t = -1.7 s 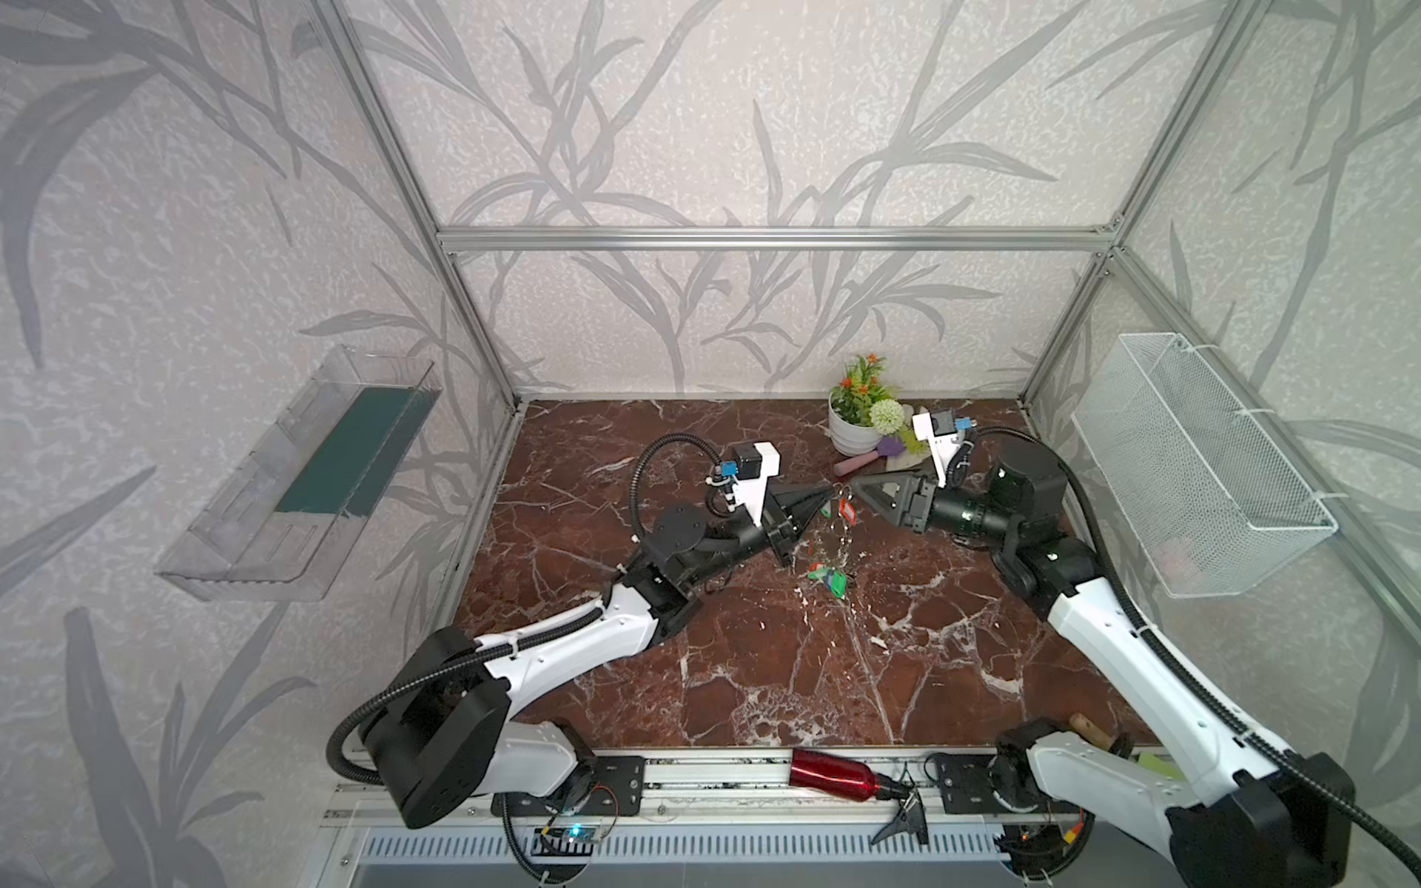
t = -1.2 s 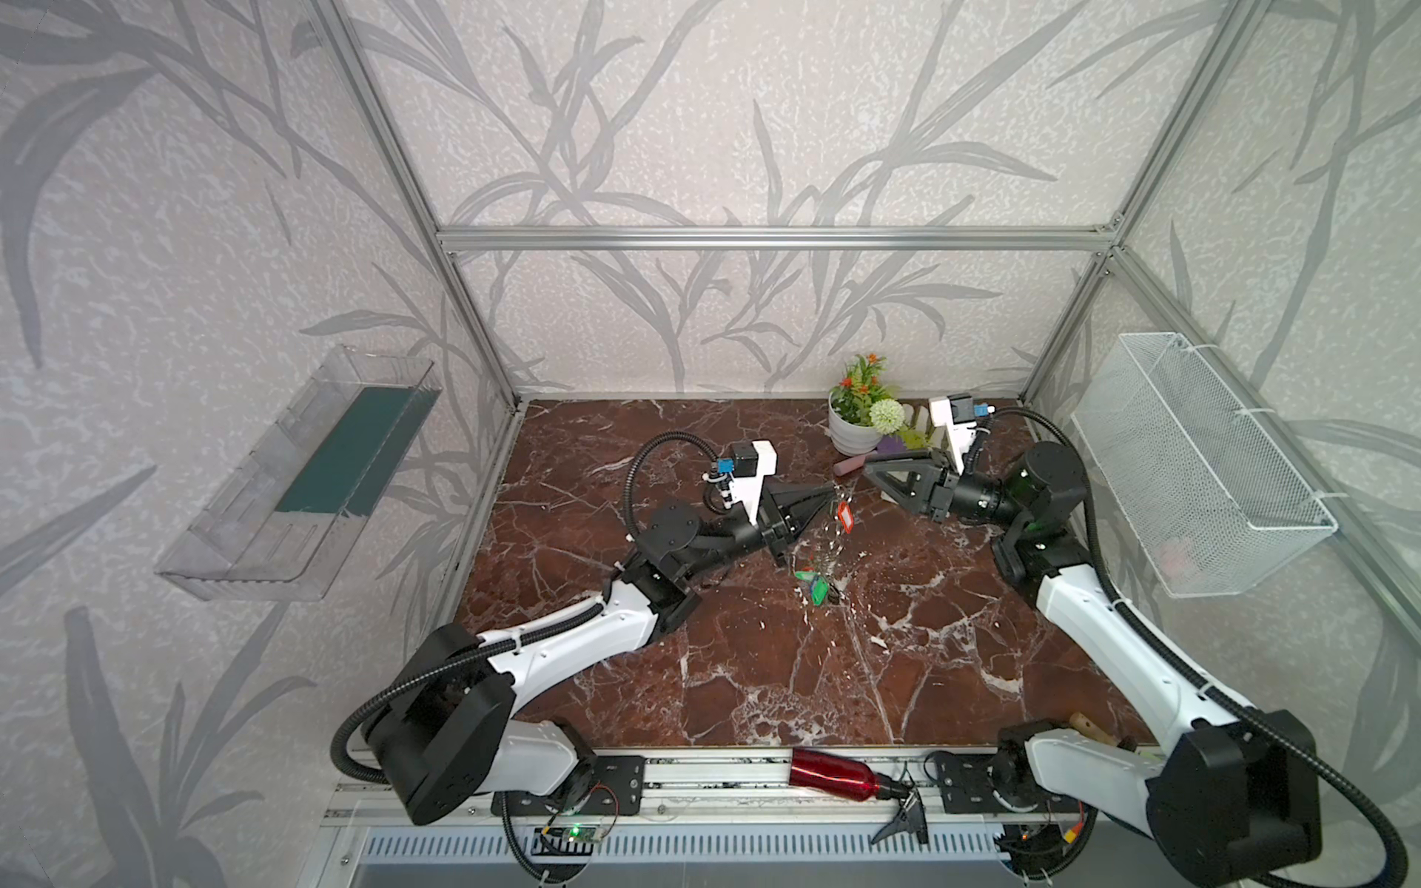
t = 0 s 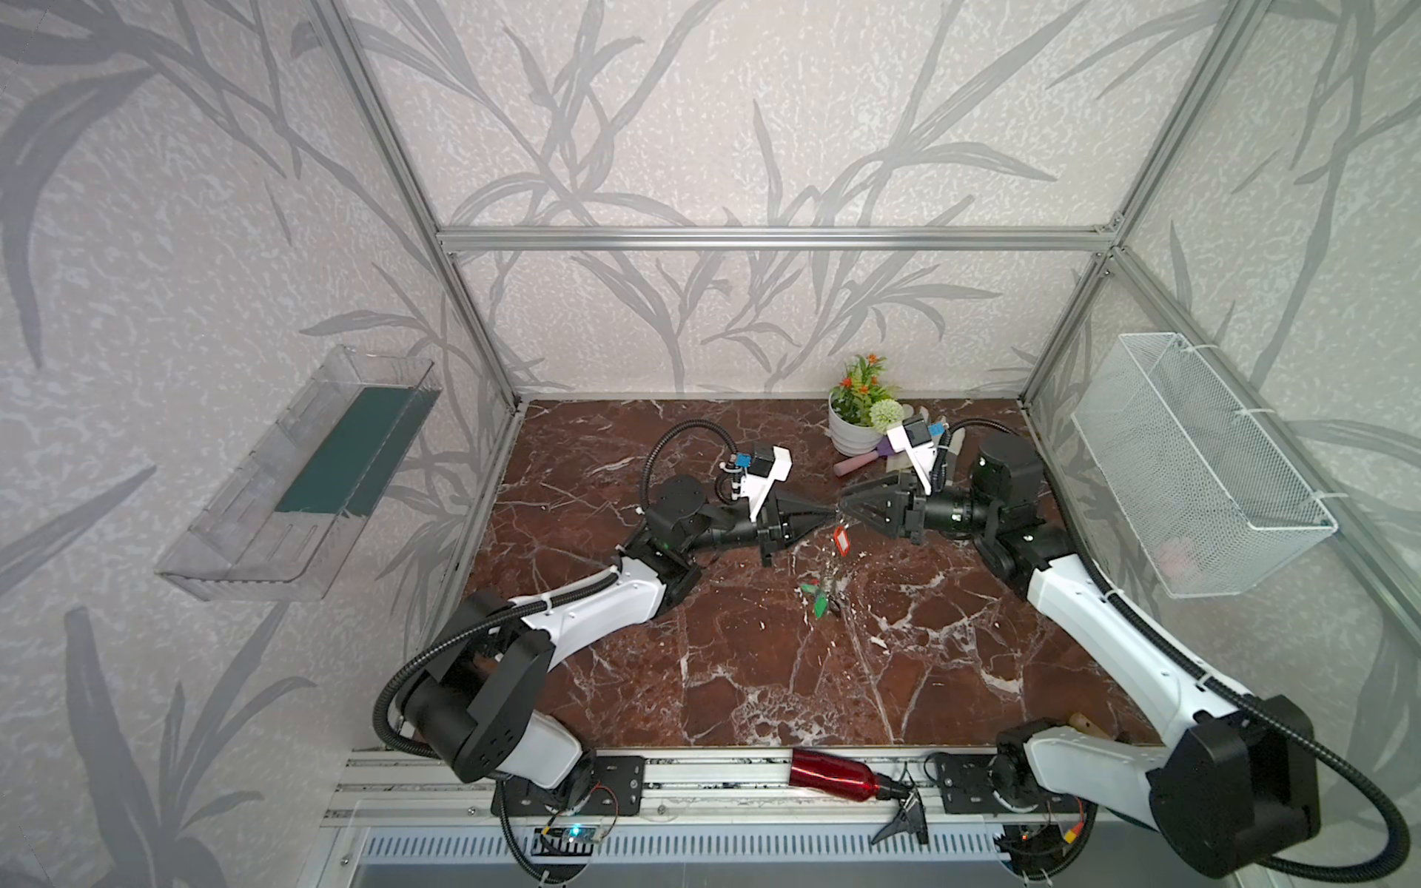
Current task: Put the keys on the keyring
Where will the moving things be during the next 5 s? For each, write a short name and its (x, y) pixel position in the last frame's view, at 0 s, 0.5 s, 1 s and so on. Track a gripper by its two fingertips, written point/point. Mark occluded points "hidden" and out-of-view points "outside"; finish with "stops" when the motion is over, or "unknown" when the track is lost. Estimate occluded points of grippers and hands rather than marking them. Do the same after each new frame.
left gripper: (839, 511)/(839, 515) (837, 509)/(837, 513) (836, 507)/(836, 511) (835, 506)/(835, 511) (814, 496)/(815, 507) (806, 501)/(806, 514) (817, 518)/(813, 528) (819, 523)/(817, 529) stops
right gripper: (842, 499)/(842, 511) (839, 503)/(840, 513) (836, 507)/(838, 516) (833, 511)/(835, 517) (830, 512)/(832, 520) (826, 519)/(828, 525) (822, 525)/(824, 532) (820, 526)/(822, 533) (819, 526)/(821, 533) (835, 510)/(836, 526) (842, 501)/(843, 518)

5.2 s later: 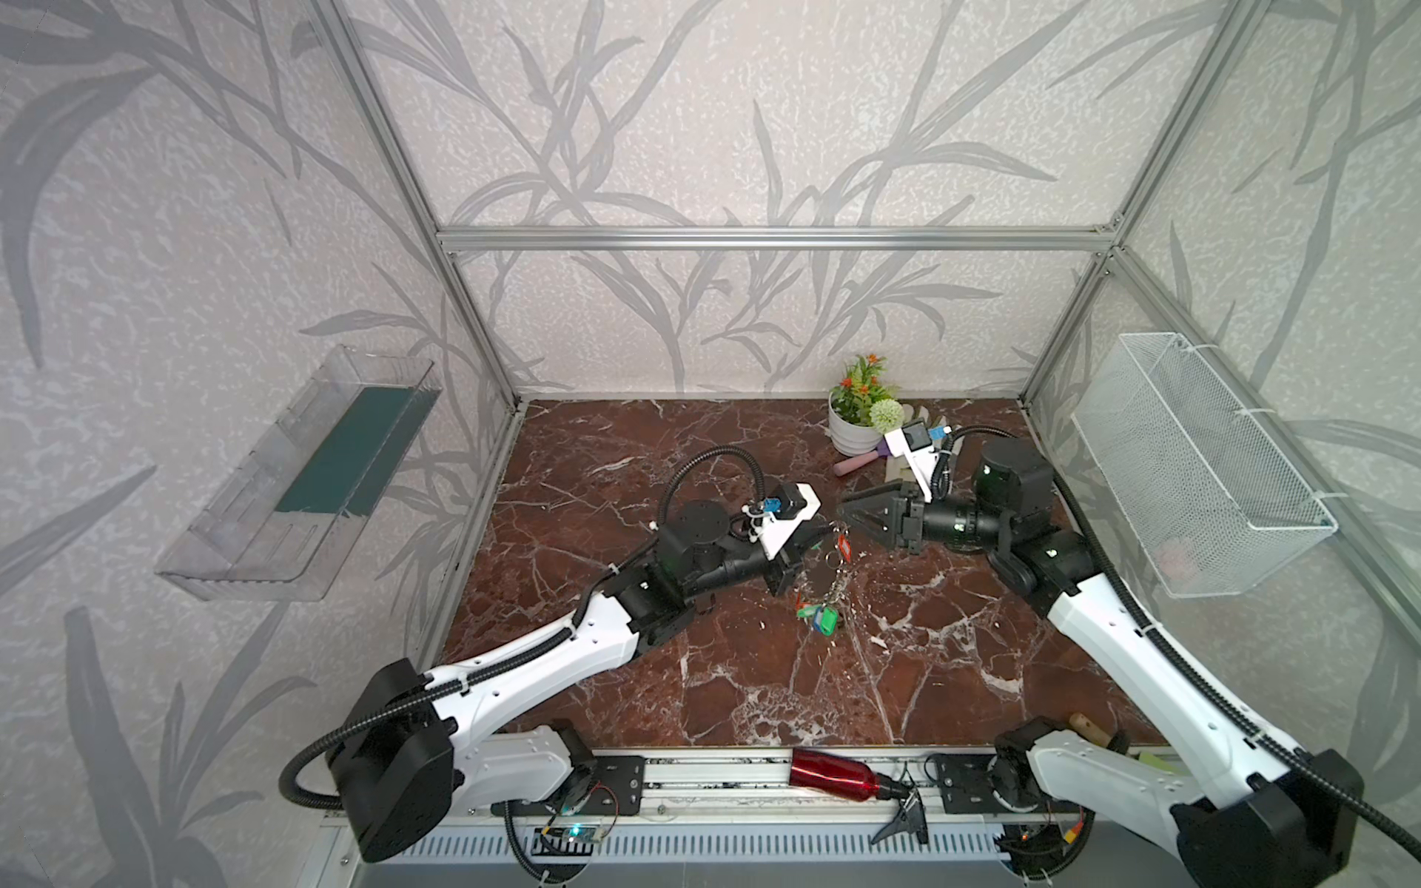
metal keyring with coloured tags: (833, 582) (821, 572) (828, 563) (830, 566) (825, 567) (823, 560) (824, 555) (829, 555) (817, 548) stops
red-headed key: (844, 546) (807, 575) (805, 579) (829, 558) (840, 544) (842, 542) (838, 548) (808, 579) (790, 568) (797, 559) (799, 559)
left gripper: (835, 524)/(835, 528) (833, 514)/(833, 519) (831, 511)/(831, 515) (829, 511)/(829, 515) (830, 508)/(830, 513) (834, 505)/(834, 509) (836, 501)/(836, 506) (830, 496)/(830, 500) (822, 482)/(822, 486) stops
right gripper: (839, 502)/(842, 515) (838, 506)/(840, 515) (836, 510)/(838, 516) (833, 512)/(836, 519) (834, 513)/(837, 519) (837, 513)/(839, 519) (842, 511)/(845, 519) (858, 496)/(861, 510) (863, 466)/(871, 489) (834, 475)/(836, 490) (829, 477)/(831, 489)

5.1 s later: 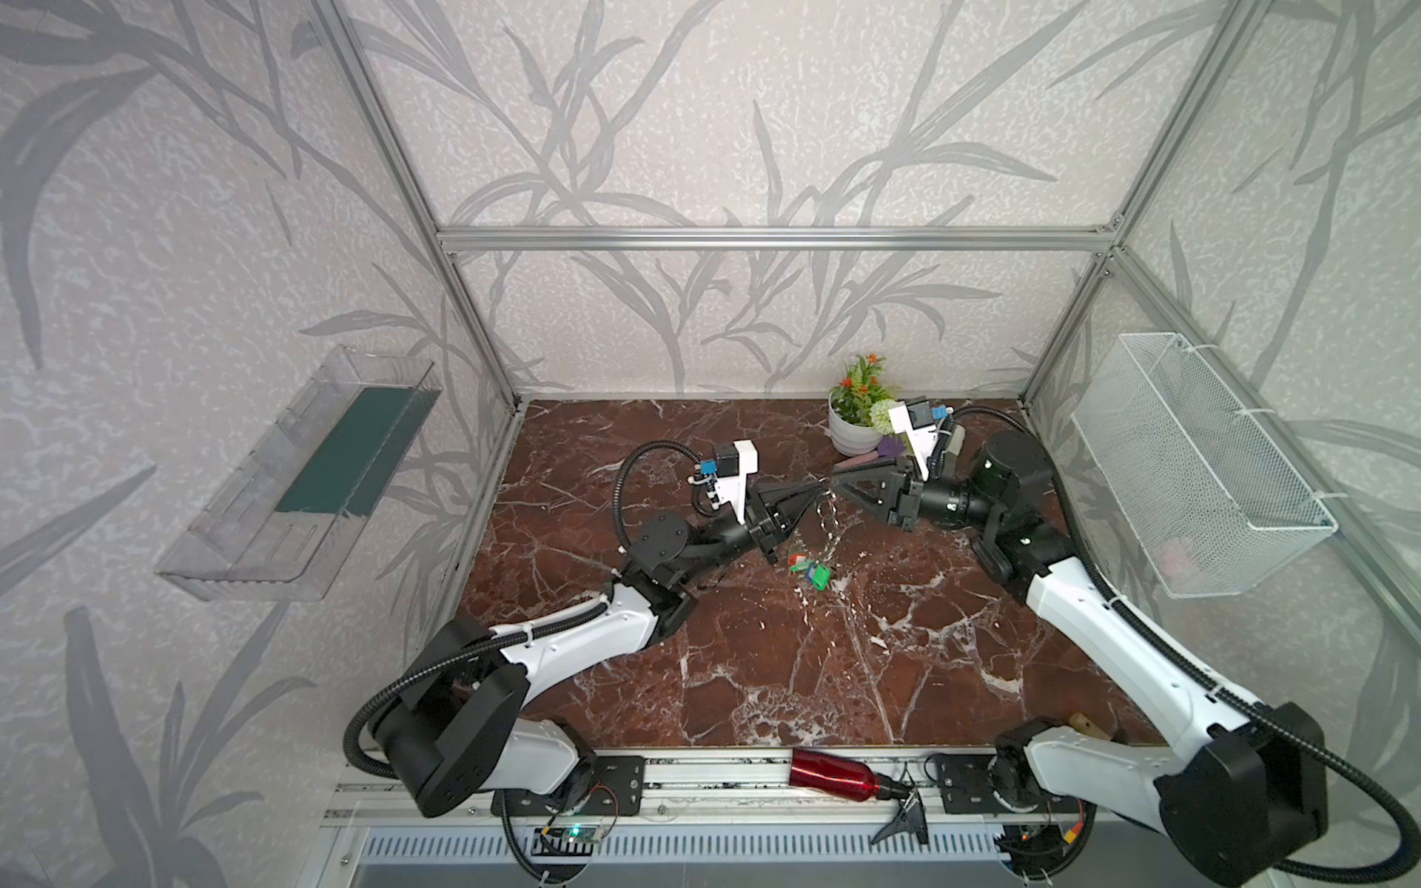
metal keyring with coloured tags: (824, 544) (821, 546) (806, 548) (800, 561) (796, 569) (795, 571) (795, 573) (797, 575) (797, 570) (801, 579) (825, 579)
red-headed key: (799, 559) (802, 568) (824, 519) (821, 532) (818, 541) (816, 544) (815, 544) (817, 544) (819, 542) (798, 590) (811, 605)
left gripper: (826, 482)/(826, 486) (824, 482)/(824, 486) (806, 482)/(806, 488) (791, 505)/(792, 516) (789, 519)/(789, 530) (802, 519)/(800, 527) (807, 523)/(805, 528) (808, 522)/(806, 528) (808, 518)/(806, 525) (813, 526)/(813, 531) (824, 523)/(824, 528)
right gripper: (828, 477)/(830, 488) (824, 480)/(826, 488) (815, 488)/(817, 495) (812, 504)/(814, 510) (809, 515)/(812, 521) (808, 517)/(810, 524) (808, 517)/(810, 524) (808, 517)/(810, 524) (808, 514)/(810, 520) (833, 502)/(835, 521) (835, 511)/(837, 535)

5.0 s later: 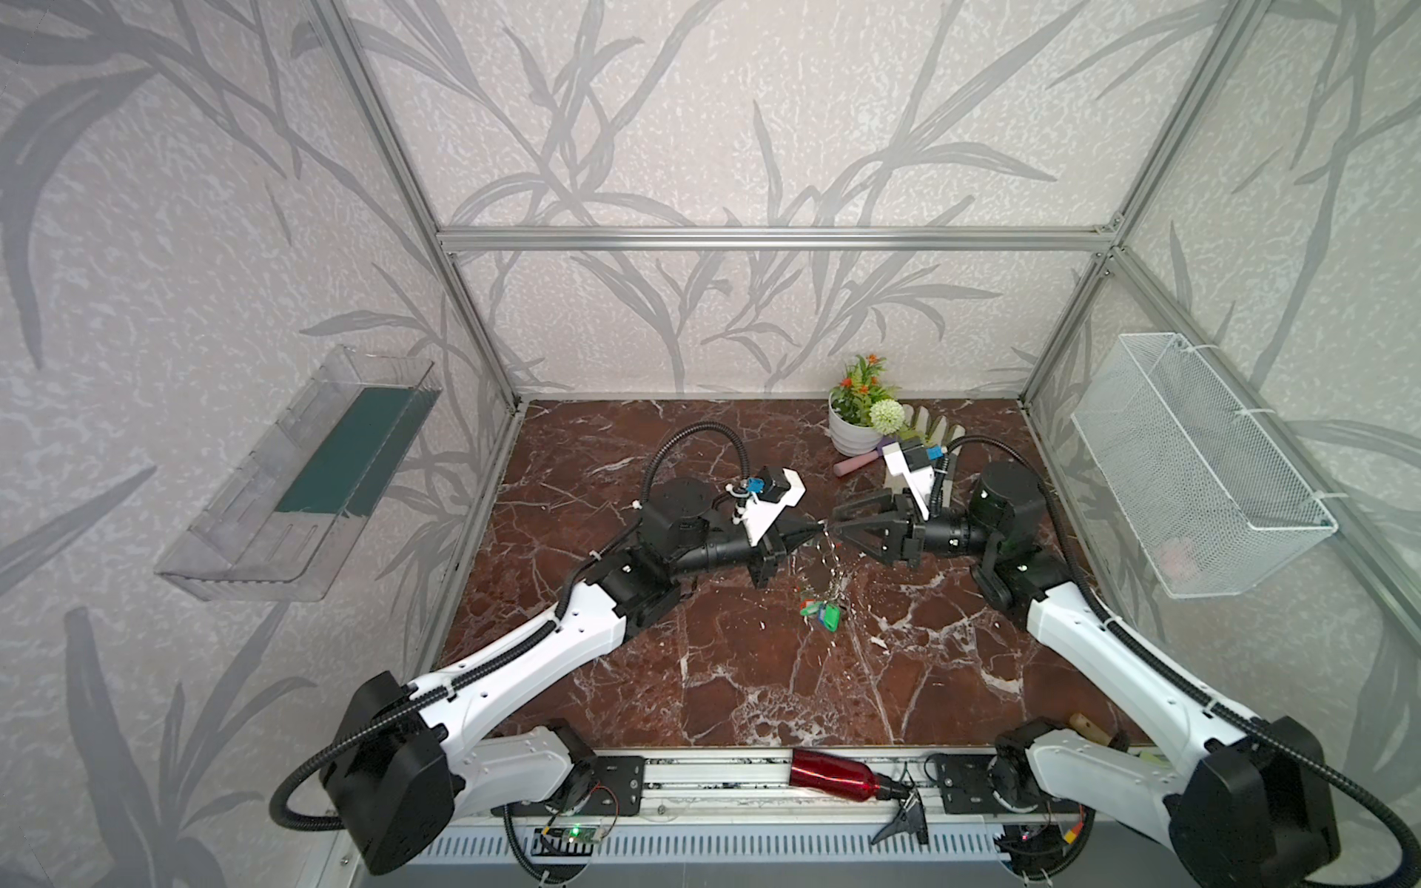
red-headed key: (813, 606) (788, 584) (830, 544) (830, 544) (829, 542) (809, 576) (815, 592) (793, 583) (828, 594) (813, 592) (799, 592)

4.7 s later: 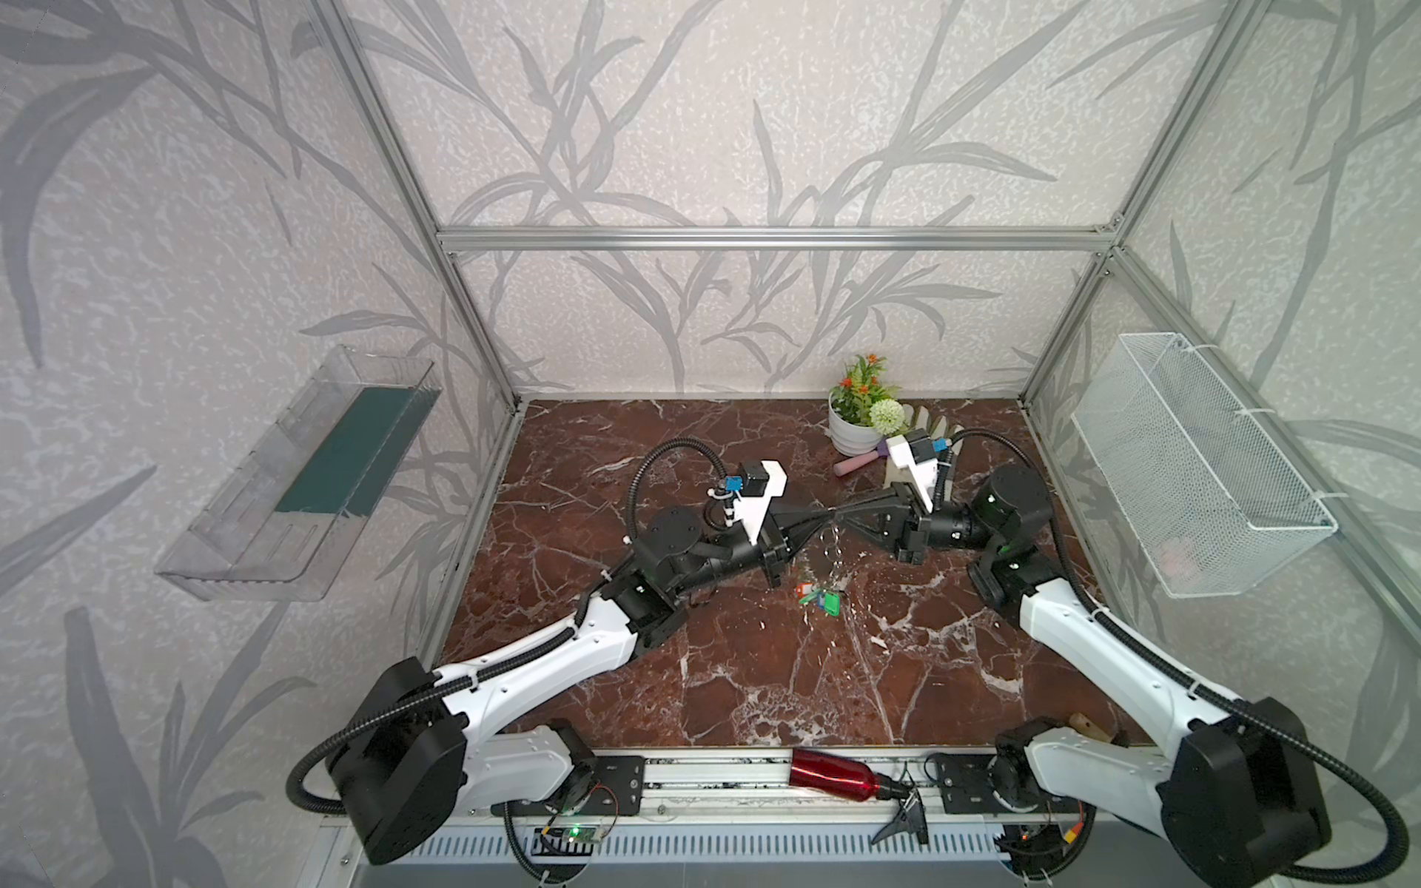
metal keyring with coloured tags: (828, 568) (813, 571) (805, 579) (794, 591) (808, 594) (792, 597) (798, 596) (809, 591) (819, 587) (821, 580) (806, 567)
red-headed key: (806, 591) (794, 594) (791, 600) (785, 596) (804, 581) (779, 612) (790, 610) (803, 609) (815, 607) (814, 601) (787, 587)
left gripper: (833, 511)/(833, 515) (814, 514)/(816, 526) (787, 518)/(791, 534) (788, 533)/(792, 549) (796, 544)/(796, 555) (800, 548)/(800, 554) (805, 544)/(804, 551) (811, 539)/(809, 545) (816, 534)/(815, 539) (821, 526)/(821, 530) (825, 511)/(825, 515)
right gripper: (833, 508)/(835, 519) (827, 516)/(829, 524) (819, 525)/(822, 532) (805, 539)/(807, 545) (803, 542)/(805, 549) (802, 544)/(804, 551) (806, 541)/(808, 549) (813, 532)/(816, 544) (819, 523)/(823, 538) (824, 515)/(828, 532) (827, 509)/(828, 524)

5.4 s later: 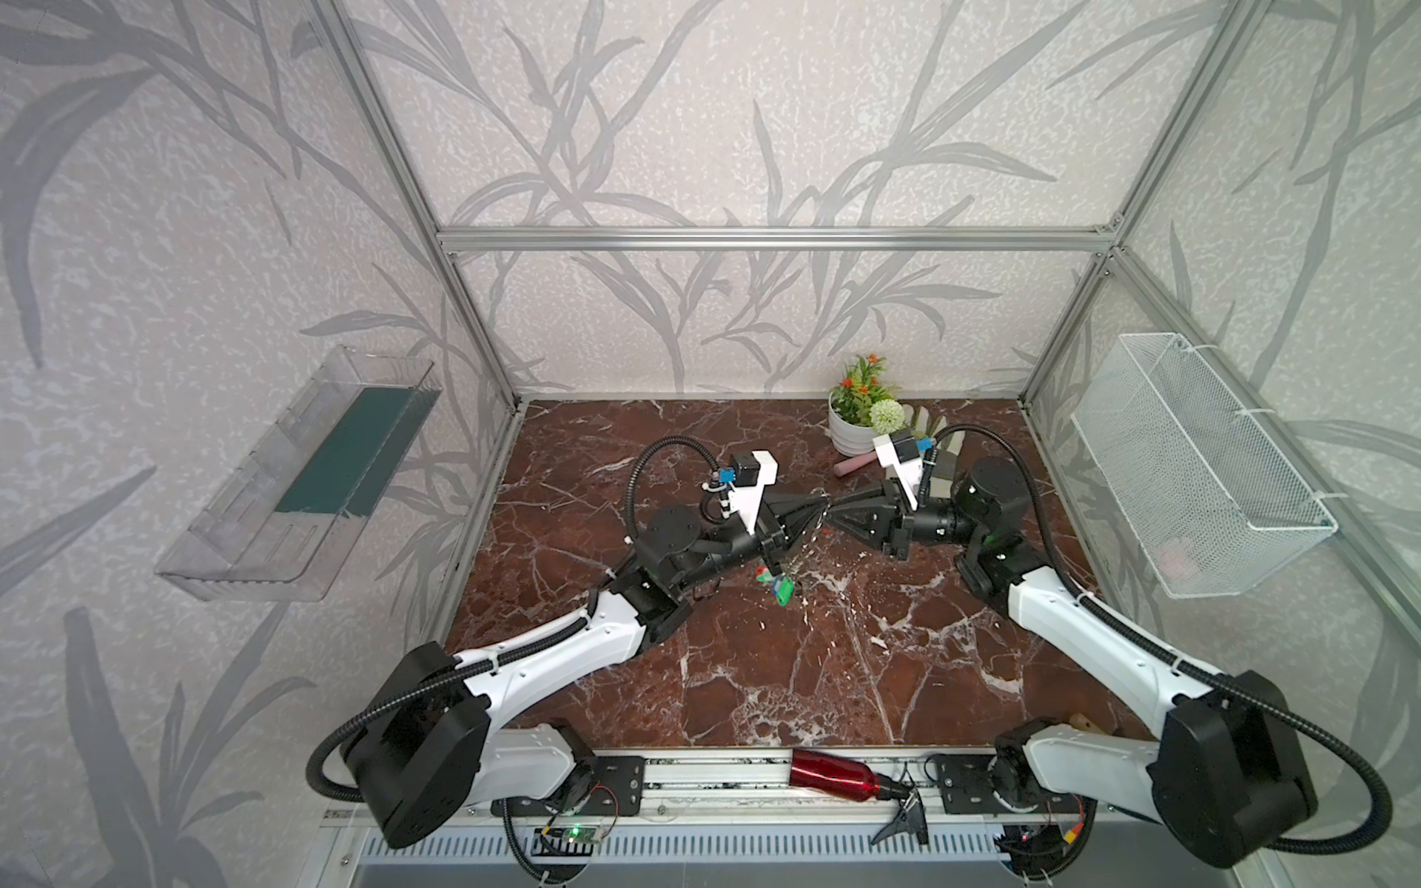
metal keyring with coloured tags: (795, 557) (835, 562) (817, 559) (814, 559) (812, 562) (809, 566) (803, 579) (803, 584) stops
red-headed key: (766, 577) (830, 584) (837, 528) (837, 527) (834, 531) (827, 541) stops
left gripper: (828, 499)/(828, 504) (828, 502)/(828, 506) (828, 502)/(828, 506) (828, 502)/(828, 506) (819, 507)/(818, 513) (799, 518)/(797, 529) (795, 527)/(788, 539) (807, 536)/(802, 543) (797, 545)/(794, 554) (802, 548)/(800, 555) (815, 546)/(813, 553)

